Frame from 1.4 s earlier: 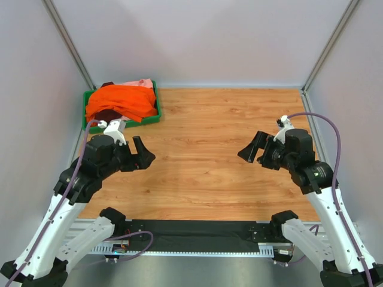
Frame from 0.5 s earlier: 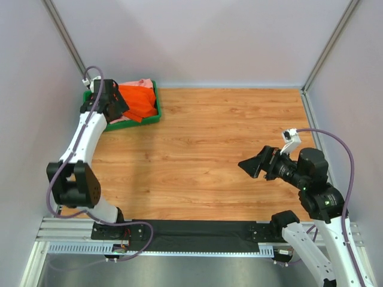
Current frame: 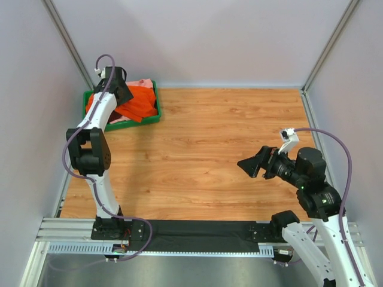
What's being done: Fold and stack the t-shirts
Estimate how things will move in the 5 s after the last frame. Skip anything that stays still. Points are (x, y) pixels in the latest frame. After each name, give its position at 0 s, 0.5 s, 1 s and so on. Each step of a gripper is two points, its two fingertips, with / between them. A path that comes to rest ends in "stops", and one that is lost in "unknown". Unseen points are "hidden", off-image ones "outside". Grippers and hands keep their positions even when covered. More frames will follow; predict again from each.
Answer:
orange t-shirt: (122, 102) (145, 127) (168, 153) (182, 169) (182, 168) (184, 166) (185, 163) (185, 162) (184, 160) (187, 159) (197, 144)
robot's left gripper: (120, 103)/(128, 98) (129, 91)/(129, 91) (164, 99)/(164, 99) (169, 171)/(179, 170) (143, 173)/(153, 167) (128, 175)/(138, 165) (125, 172)/(134, 161) (129, 168)/(133, 163) (129, 160)/(129, 160) (124, 156)/(124, 156) (122, 133)/(122, 133)
robot's right gripper: (238, 162)/(253, 161) (241, 160)/(257, 159) (248, 160)/(266, 161) (236, 179)/(249, 182) (213, 191)/(227, 190) (234, 181)/(243, 183) (222, 163)/(234, 165) (199, 195)/(210, 194) (221, 188)/(221, 188) (257, 174)/(257, 174) (267, 125)/(267, 125)

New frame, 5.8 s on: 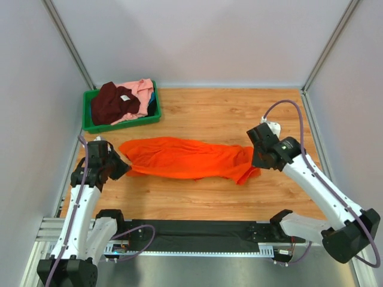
orange t-shirt: (189, 158) (190, 159) (190, 159) (190, 159) (190, 159) (190, 159) (190, 159) (190, 159) (205, 142) (218, 141) (223, 159)
robot's left gripper: (130, 167)/(130, 167) (133, 165)/(133, 165) (134, 163)/(134, 163) (134, 162)/(134, 162) (135, 165)/(135, 165) (135, 168)/(135, 168) (134, 167)/(134, 167) (133, 168)/(133, 168) (118, 119)/(118, 119) (98, 134)/(98, 134) (105, 137)/(105, 137)
robot's right gripper: (259, 163)/(259, 163) (238, 131)/(244, 131) (233, 141)/(243, 145) (246, 136)/(253, 141) (236, 136)/(243, 141) (236, 141)/(242, 146) (237, 142)/(243, 147) (242, 146)/(242, 146) (281, 98)/(281, 98) (335, 126)/(335, 126) (310, 105)/(310, 105)

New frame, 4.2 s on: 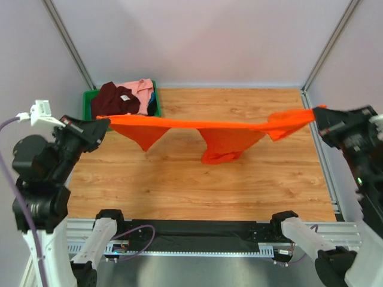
orange t-shirt: (215, 132) (221, 150) (226, 168) (233, 192) (196, 174) (183, 157) (180, 144) (186, 132) (192, 132) (192, 152) (191, 168)
robot's left gripper: (109, 117)/(109, 117) (92, 143)/(92, 143) (103, 128)/(103, 128) (79, 171)/(79, 171) (104, 119)/(104, 119) (125, 117)/(125, 117) (117, 98)/(117, 98) (82, 74)/(82, 74) (68, 92)/(68, 92) (63, 110)/(63, 110) (81, 111)/(81, 111)
robot's right gripper: (315, 106)/(315, 106) (340, 126)/(340, 126) (302, 92)/(302, 92) outside (281, 73)/(281, 73) (234, 102)/(234, 102) (239, 79)/(239, 79) (294, 53)/(294, 53) (317, 87)/(317, 87) (354, 126)/(354, 126) (300, 98)/(300, 98)

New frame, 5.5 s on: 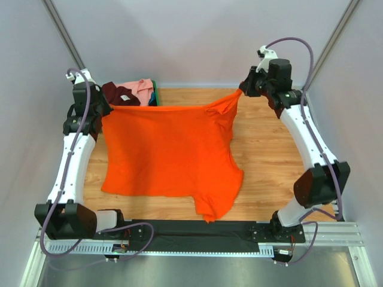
orange t-shirt: (175, 153) (171, 139) (171, 143) (174, 151) (175, 153) stops
robot's left gripper: (104, 104)/(104, 104) (110, 99)/(110, 99) (111, 101)/(111, 101) (113, 139)/(113, 139) (116, 154)/(116, 154) (117, 154)/(117, 154) (117, 154)/(117, 154) (118, 154)/(118, 154) (119, 154)/(119, 154) (119, 154)/(119, 154) (120, 131)/(120, 131)
robot's right gripper: (241, 86)/(241, 86) (230, 90)/(230, 90) (233, 94)/(233, 94) (216, 157)/(217, 158) (221, 152)/(227, 154) (219, 161)/(223, 163) (218, 163)/(220, 165) (218, 165)/(219, 165) (217, 164)/(219, 165) (218, 166)/(220, 167) (242, 127)/(242, 127)

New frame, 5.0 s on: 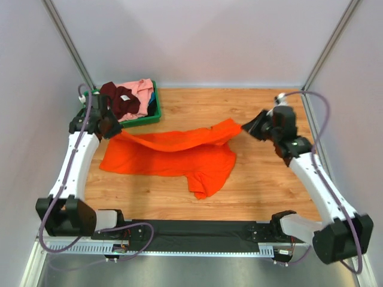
orange t-shirt: (177, 155) (225, 133) (230, 140) (237, 132) (235, 123) (218, 120) (217, 93) (227, 122) (238, 133) (233, 151) (217, 152)
robot's left gripper: (120, 131)/(120, 131) (135, 93)/(135, 93) (135, 75)/(135, 75) (134, 66)/(134, 66) (118, 76)/(118, 76) (135, 68)/(135, 68) (96, 59)/(96, 59) (105, 69)/(105, 69) (109, 84)/(109, 84) (115, 104)/(115, 104) (140, 110)/(140, 110)
robot's right gripper: (242, 127)/(242, 127) (353, 85)/(353, 85) outside (355, 75)/(355, 75) outside (314, 49)/(314, 49) (375, 51)/(375, 51) (372, 67)/(372, 67) outside outside (300, 73)/(300, 73)

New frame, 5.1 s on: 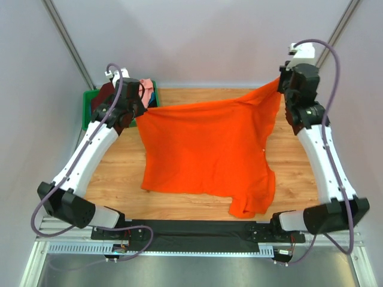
orange t-shirt: (212, 151) (205, 146) (202, 147) (204, 149) (204, 149) (203, 148) (202, 147) (203, 149) (203, 153) (206, 167) (204, 162)
robot's left gripper: (139, 107)/(139, 107) (139, 105)/(139, 105) (141, 120)/(141, 120) (142, 133)/(142, 133) (141, 134)/(141, 134) (139, 97)/(139, 97) (143, 113)/(143, 113) (143, 130)/(143, 130) (141, 148)/(141, 148) (140, 162)/(140, 162) (140, 112)/(140, 112)
robot's right gripper: (288, 75)/(288, 75) (264, 90)/(264, 90) (268, 110)/(268, 110) (260, 137)/(260, 137) (261, 134)/(261, 134) (263, 92)/(263, 92) (261, 112)/(261, 112) (261, 124)/(261, 124) (261, 147)/(261, 147) (269, 159)/(269, 159) (269, 105)/(269, 105)

